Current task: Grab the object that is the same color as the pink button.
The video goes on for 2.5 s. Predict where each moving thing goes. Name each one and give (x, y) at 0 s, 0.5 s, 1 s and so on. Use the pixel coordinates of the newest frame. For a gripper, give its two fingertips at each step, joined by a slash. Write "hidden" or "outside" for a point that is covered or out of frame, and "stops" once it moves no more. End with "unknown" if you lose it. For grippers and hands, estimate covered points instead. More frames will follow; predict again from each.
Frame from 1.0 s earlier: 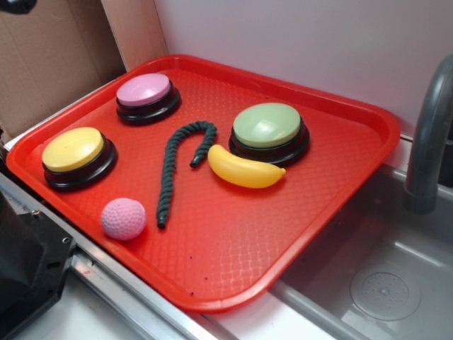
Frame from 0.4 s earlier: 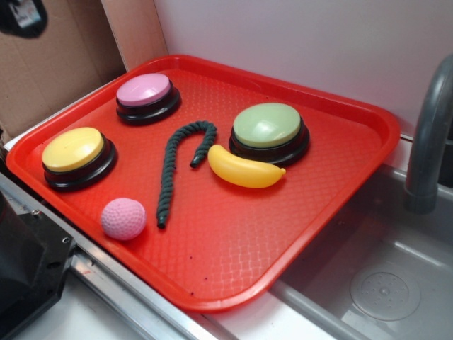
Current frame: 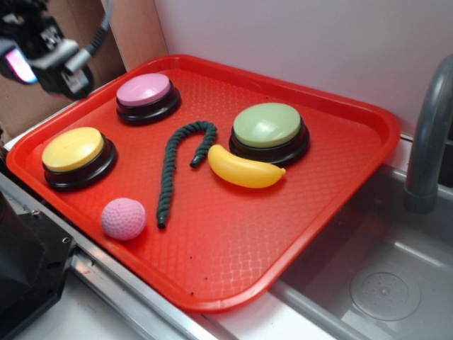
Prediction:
pink dimpled ball: (123, 219) (123, 219) (123, 218) (122, 217) (120, 188) (115, 116)
robot's right gripper: (41, 78)/(81, 89) (100, 151)/(140, 163) (113, 200)/(150, 219) (116, 212)/(152, 231) (120, 211)/(143, 223) (114, 130)/(137, 134)

